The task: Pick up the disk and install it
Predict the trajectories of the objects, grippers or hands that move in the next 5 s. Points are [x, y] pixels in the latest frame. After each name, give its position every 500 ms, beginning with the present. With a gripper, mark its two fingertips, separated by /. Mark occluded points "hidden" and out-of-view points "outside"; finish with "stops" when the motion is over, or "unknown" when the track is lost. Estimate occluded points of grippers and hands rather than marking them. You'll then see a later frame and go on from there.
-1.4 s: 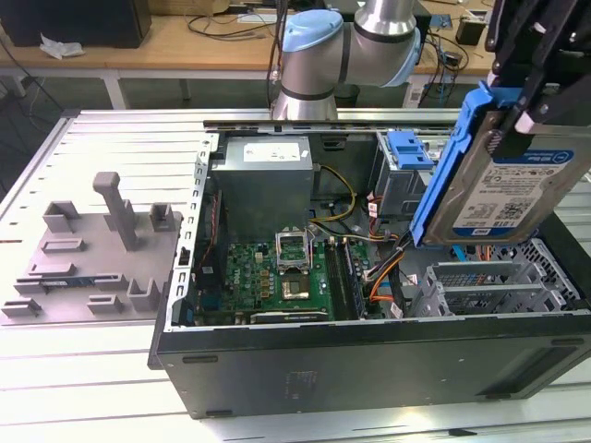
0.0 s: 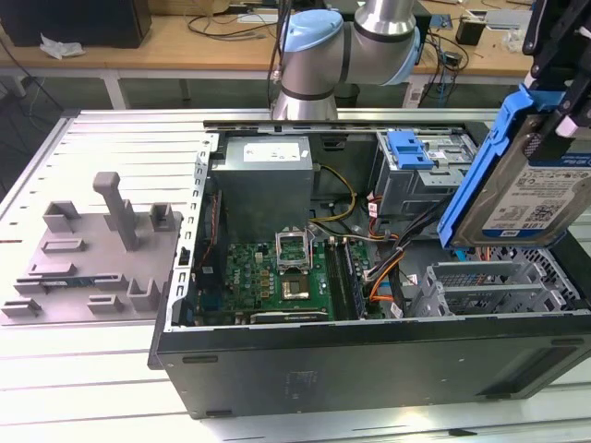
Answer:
hard disk in blue caddy: [544, 173] [546, 173] [549, 173] [551, 174] [553, 174] [554, 175] [555, 176] [555, 177] stops
gripper: [522, 128]/[538, 153] [523, 128]/[539, 153] [524, 129]/[540, 153] [527, 130]/[543, 154] [530, 130]/[547, 155] [532, 132]/[548, 156] [532, 133]/[549, 158] [531, 134]/[548, 159] [531, 136]/[548, 160] stops

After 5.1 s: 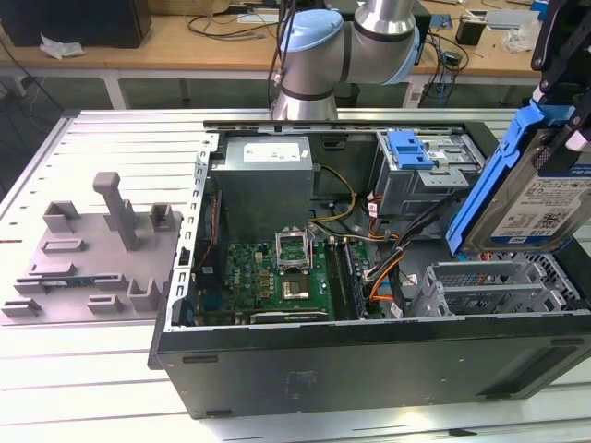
hard disk in blue caddy: [554, 182] [553, 184] [552, 185] [551, 187] [550, 189] [549, 190] [549, 192] [548, 194] [548, 195] stops
gripper: [530, 140]/[546, 164] [529, 142]/[546, 166] [528, 144]/[545, 169] [527, 146]/[544, 170] [526, 148]/[542, 173] [525, 150]/[541, 175] [523, 152]/[540, 177] [523, 154]/[539, 178] [522, 156]/[539, 181] [522, 158]/[538, 183] [521, 161]/[538, 185]

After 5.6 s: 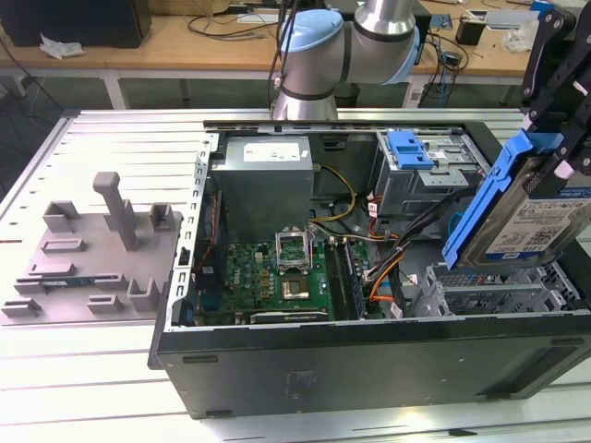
hard disk in blue caddy: [547, 202] [546, 203] [544, 204] [543, 205] [542, 206] [541, 207] [540, 209] [539, 210] [537, 213] [535, 215] [534, 217]
gripper: [521, 164]/[537, 189] [520, 166]/[536, 190] [519, 166]/[535, 191] [518, 167]/[533, 192] [516, 168]/[532, 193] [515, 170]/[531, 195] [514, 172]/[529, 197] [513, 174]/[528, 199] [511, 177]/[526, 202] [510, 179]/[525, 204] [509, 181]/[523, 206]

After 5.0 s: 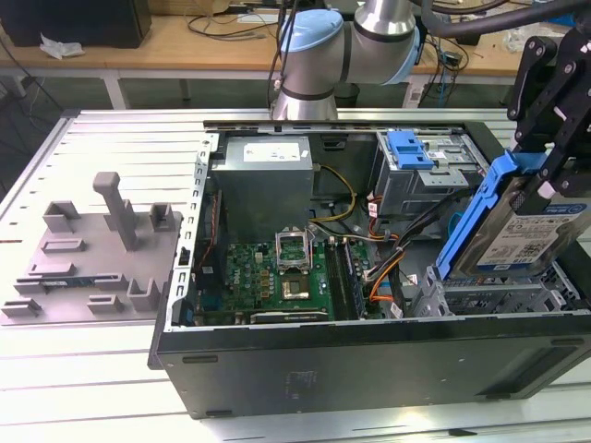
hard disk in blue caddy: [534, 217] [532, 219] [531, 222] [529, 224] [527, 227] [525, 230] [523, 233] [520, 235] [518, 238] [517, 240] [515, 243]
gripper: [509, 181]/[523, 206] [508, 184]/[522, 208] [506, 186]/[520, 211] [504, 190]/[518, 215] [502, 194]/[516, 218] [501, 197]/[514, 222] [499, 201]/[512, 225] [497, 205]/[509, 229] [495, 208]/[508, 233] [494, 211]/[506, 236] [492, 214]/[505, 239]

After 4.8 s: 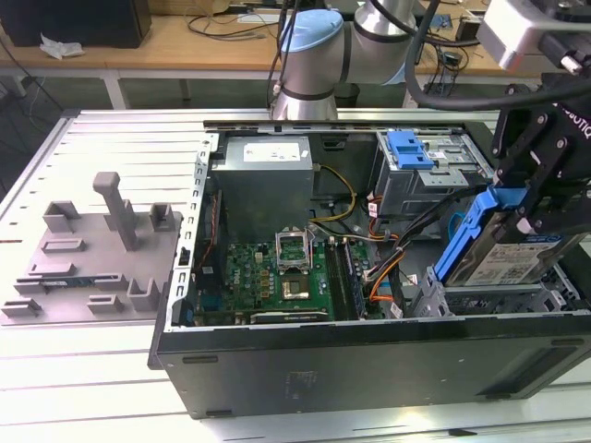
hard disk in blue caddy: [515, 242] [514, 245] [512, 248] [510, 250] [509, 252] [508, 252] [505, 256] [488, 274] [472, 292] stops
gripper: [493, 213]/[505, 238] [492, 216]/[504, 240] [490, 220]/[502, 244] [489, 223]/[501, 247] [488, 224]/[500, 249] [488, 225]/[499, 250] [488, 226]/[499, 250] [485, 219]/[503, 256] [484, 213]/[507, 260] stops

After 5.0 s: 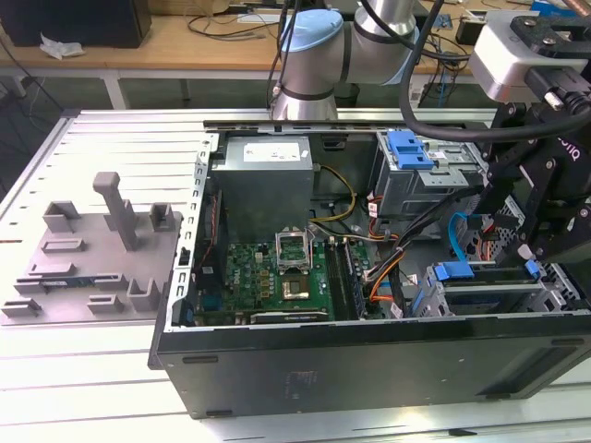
gripper: [484, 213]/[507, 261] [484, 213]/[507, 261] [483, 213]/[506, 260] [483, 211]/[508, 255] [483, 203]/[508, 243] [481, 193]/[507, 231] [483, 184]/[507, 219] [495, 180]/[514, 204] [507, 180]/[516, 192] [516, 174]/[525, 185] [517, 174]/[526, 185]

